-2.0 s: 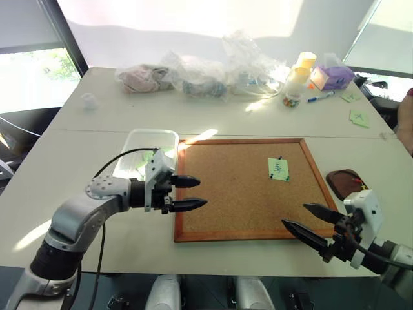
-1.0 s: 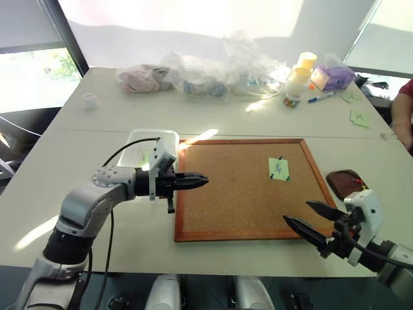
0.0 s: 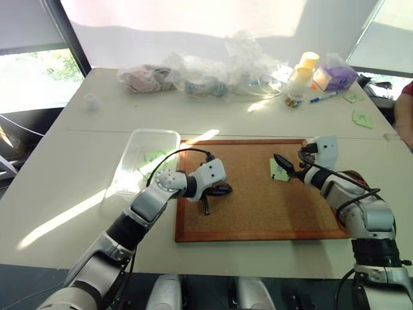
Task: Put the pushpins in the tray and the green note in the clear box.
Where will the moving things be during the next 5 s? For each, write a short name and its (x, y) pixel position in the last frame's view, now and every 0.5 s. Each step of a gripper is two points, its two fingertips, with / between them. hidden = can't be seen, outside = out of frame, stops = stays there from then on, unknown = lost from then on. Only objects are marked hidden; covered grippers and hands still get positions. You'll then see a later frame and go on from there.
blue pushpin: hidden (281, 158) (281, 158) hidden hidden hidden hidden hidden (353, 185) stops
right gripper: (274, 154)/(299, 152) (279, 156)/(283, 156) (279, 156)/(283, 155) (316, 159)/(318, 159) (354, 174)/(356, 174) (344, 177)/(356, 175) (334, 180)/(358, 176) (323, 168)/(353, 167) (287, 173)/(314, 169) (281, 177)/(293, 175) (285, 177)/(289, 176)

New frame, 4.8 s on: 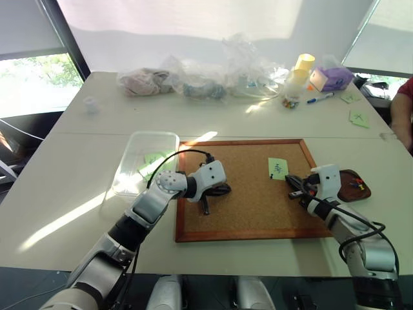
green pushpin: (287, 178) (288, 178) hidden hidden hidden hidden hidden hidden (357, 180) stops
right gripper: (285, 176)/(288, 176) (286, 177)/(289, 176) (297, 173)/(300, 172) (308, 169)/(311, 168) (340, 170)/(343, 170) (344, 178)/(347, 177) (338, 179)/(355, 176) (315, 163)/(340, 161) (271, 169)/(295, 165) (265, 172)/(278, 170) (268, 173)/(271, 172)

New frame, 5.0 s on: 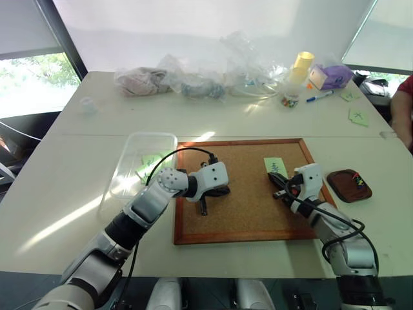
green paper note: (276, 169) (283, 162) (287, 155) (289, 146) (287, 145) (281, 148) (279, 148) (271, 146) (249, 131) (242, 145) (246, 164)
blue pushpin: (359, 186) (359, 186) (362, 187) (365, 188) (369, 191) (370, 192) (369, 191) (370, 192) hidden hidden hidden
green pushpin: (357, 180) (357, 180) (360, 181) (364, 182) (367, 185) (368, 185) (367, 185) hidden hidden hidden hidden
black pushpin: (270, 176) (280, 166) (286, 159) (288, 151) (286, 152) (277, 155) (278, 151) hidden hidden hidden hidden
left gripper: (230, 191)/(229, 188) (230, 191)/(228, 188) (244, 181)/(235, 177) (268, 149)/(256, 146) (279, 133)/(270, 133) (279, 143)/(271, 142) (281, 150)/(278, 149) (273, 140)/(271, 139) (253, 121)/(251, 120) (248, 135)/(246, 134) (253, 154)/(251, 153)
right gripper: (268, 173)/(271, 172) (278, 165)/(281, 164) (284, 157)/(287, 157) (286, 149)/(289, 149) (284, 150)/(287, 150) (276, 153)/(279, 152) (276, 150)/(279, 149) (286, 147)/(290, 146) (319, 148)/(323, 147) (351, 165)/(354, 164) (354, 176)/(361, 176)

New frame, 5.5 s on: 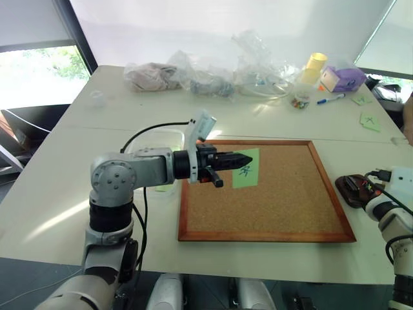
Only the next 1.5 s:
green paper note: (245, 168) (214, 164) (178, 163) (159, 165)
left gripper: (253, 159)/(251, 158) (221, 155)/(219, 153) (185, 153)/(182, 152) (166, 155)/(159, 151)
right gripper: (345, 177)/(361, 176) (310, 189)/(329, 180) (268, 207)/(281, 186) (241, 221)/(252, 192)

